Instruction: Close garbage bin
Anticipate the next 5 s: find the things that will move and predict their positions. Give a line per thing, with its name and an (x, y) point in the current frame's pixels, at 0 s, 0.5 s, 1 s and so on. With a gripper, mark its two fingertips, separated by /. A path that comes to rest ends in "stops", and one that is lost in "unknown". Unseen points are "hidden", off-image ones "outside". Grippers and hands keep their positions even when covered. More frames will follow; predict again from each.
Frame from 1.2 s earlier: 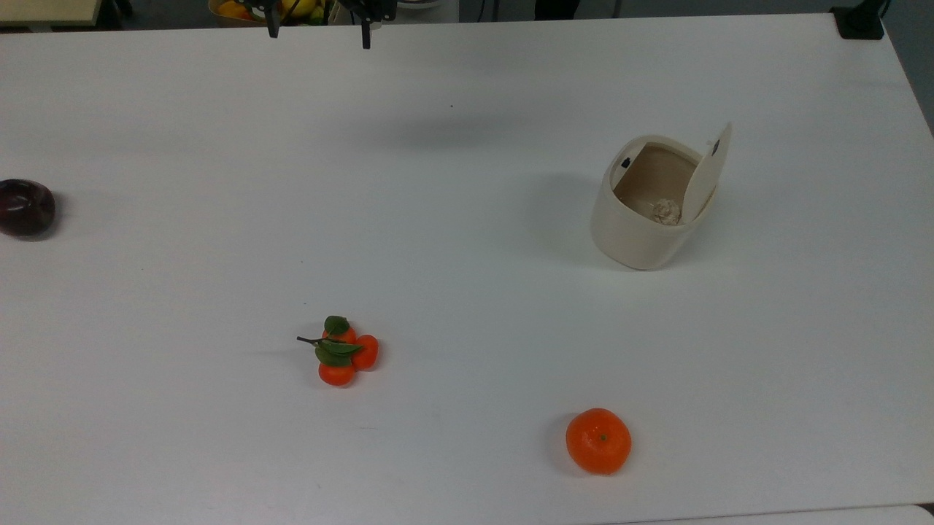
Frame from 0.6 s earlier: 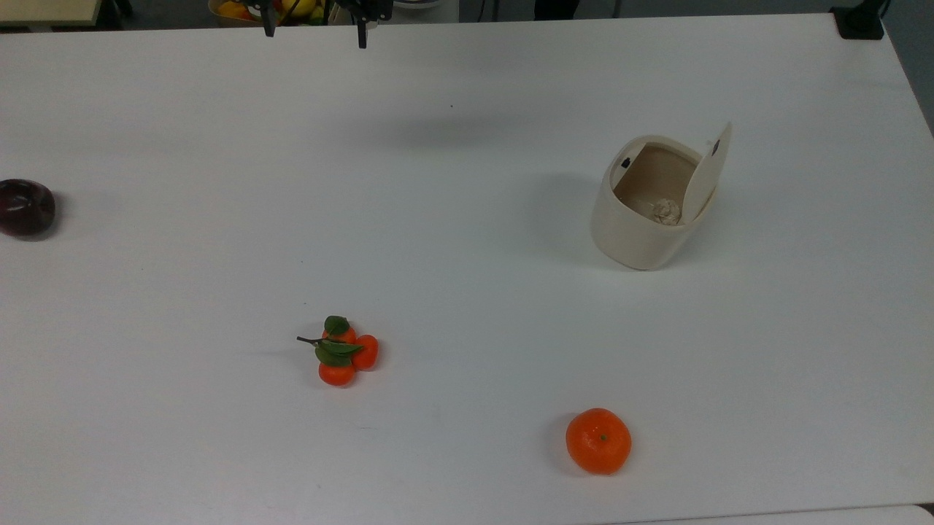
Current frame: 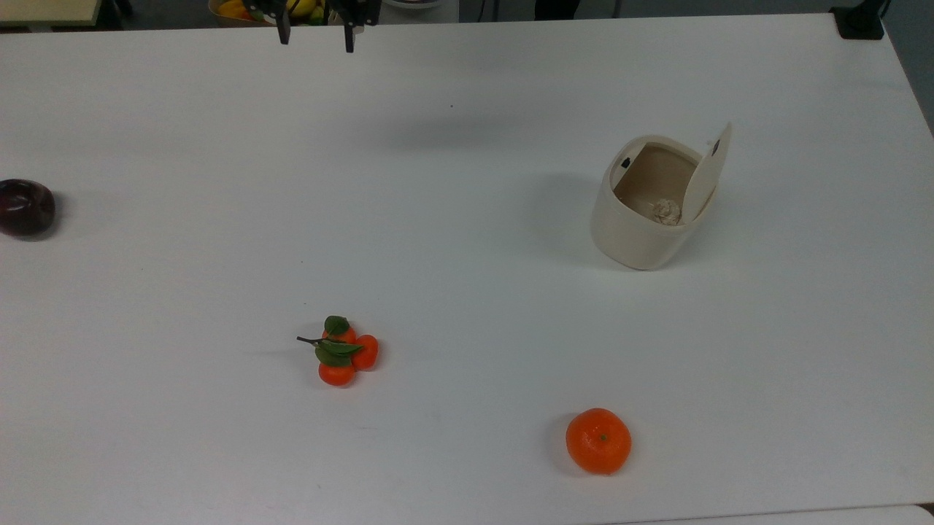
gripper: (286, 38)/(350, 46) (320, 47)/(321, 48) (409, 98)/(410, 98) (556, 120)/(557, 120) (688, 144)/(689, 144) (736, 153)/(737, 153) (733, 152)/(734, 152) (702, 149)/(702, 148) (666, 158)/(667, 158) (652, 173)/(653, 172) (652, 174)/(652, 173)

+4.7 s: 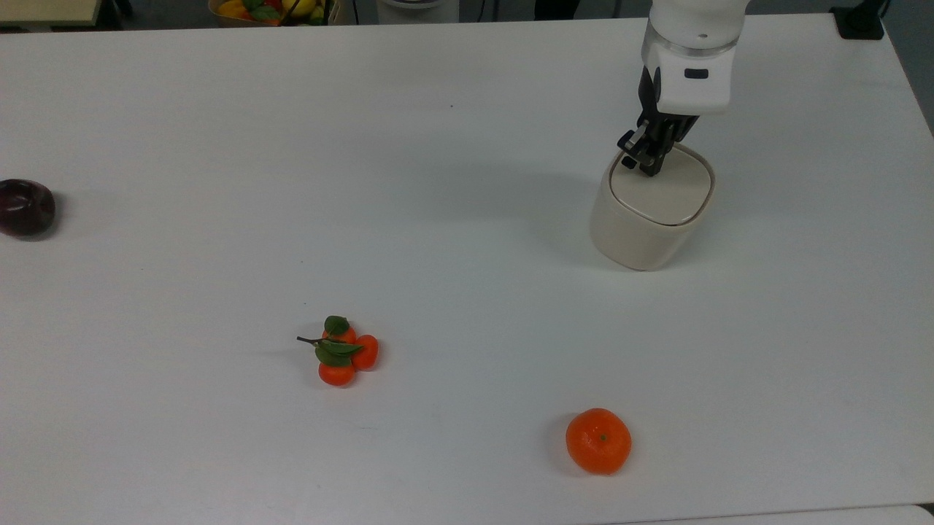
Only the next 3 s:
gripper: (652, 173)/(653, 173) (652, 174)/(652, 173) (652, 174)/(652, 173) (598, 177)/(598, 177) (447, 138)/(448, 138) (341, 62)/(342, 62) (299, 56)/(342, 58)

